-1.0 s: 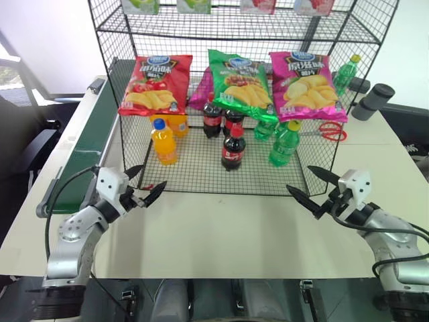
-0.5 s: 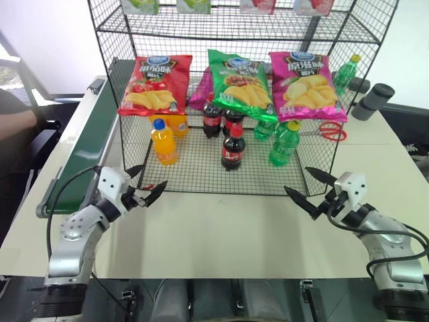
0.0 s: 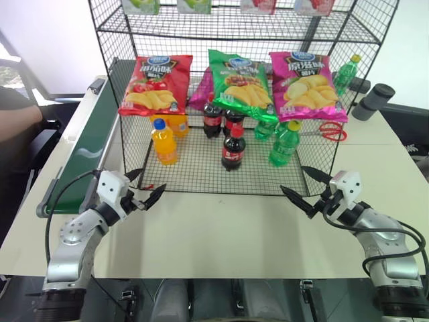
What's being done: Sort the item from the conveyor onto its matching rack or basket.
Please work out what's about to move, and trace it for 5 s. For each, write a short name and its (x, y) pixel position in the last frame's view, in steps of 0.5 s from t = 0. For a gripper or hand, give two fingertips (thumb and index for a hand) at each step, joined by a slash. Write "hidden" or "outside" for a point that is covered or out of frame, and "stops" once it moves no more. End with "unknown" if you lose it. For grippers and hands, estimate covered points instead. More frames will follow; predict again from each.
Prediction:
cola bottle with red cap: (233, 149) (233, 149) (231, 150) (229, 151) (43, 78) (80, 26) (107, 60) (104, 67) (98, 76) (90, 90) (81, 105)
left gripper: (143, 168)/(166, 184) (143, 169)/(166, 184) (143, 171)/(166, 186) (143, 174)/(166, 188) (141, 170)/(164, 185) (88, 160)/(119, 166) (61, 160)/(97, 160) (56, 166)/(89, 164) (54, 165)/(86, 162) stops
right gripper: (280, 186)/(301, 166) (278, 187)/(299, 168) (275, 186)/(295, 167) (271, 186)/(291, 167) (271, 180)/(291, 161) (259, 178)/(279, 159) (250, 176)/(269, 156) (240, 174)/(259, 155) (235, 171)/(255, 152) (231, 176)/(249, 155) (229, 181)/(245, 160)
human hand: outside (88, 149)/(95, 161) (156, 141)/(163, 147) (223, 133)/(230, 132) (12, 27)/(27, 23) (60, 6)/(70, 1) (95, 41)/(99, 29) (60, 44)/(69, 37) outside outside outside

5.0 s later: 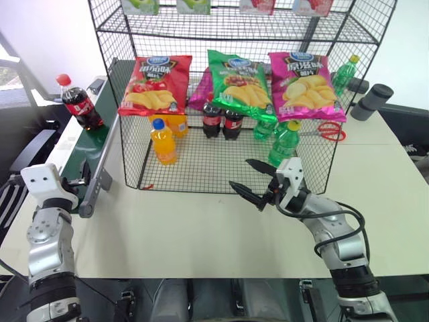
cola bottle with red cap: (81, 105) (70, 123) (60, 146) (52, 165) (97, 168) (153, 173) (208, 177) (213, 175) (219, 164) (230, 147) (227, 146)
left gripper: (53, 163)/(86, 159) (52, 162)/(85, 158) (54, 162)/(86, 158) (50, 164)/(76, 160) (97, 169)/(118, 172) (156, 174)/(169, 188) (216, 180)/(221, 204) (214, 177)/(221, 203) (189, 173)/(204, 197) (164, 164)/(185, 182) (167, 164)/(188, 182)
right gripper: (229, 181)/(245, 160) (228, 178)/(245, 158) (227, 176)/(243, 156) (219, 198)/(231, 171) (214, 196)/(226, 169) (209, 194)/(221, 167) (203, 193)/(216, 164) (204, 189)/(215, 168) (210, 175)/(224, 156) (221, 158)/(237, 145) (212, 149)/(234, 140)

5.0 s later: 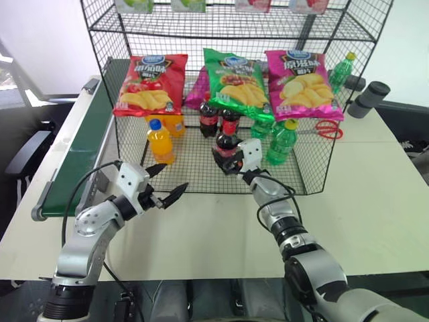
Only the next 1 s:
right gripper: (212, 149)/(234, 140) (223, 155)/(245, 140) (275, 180)/(296, 160)

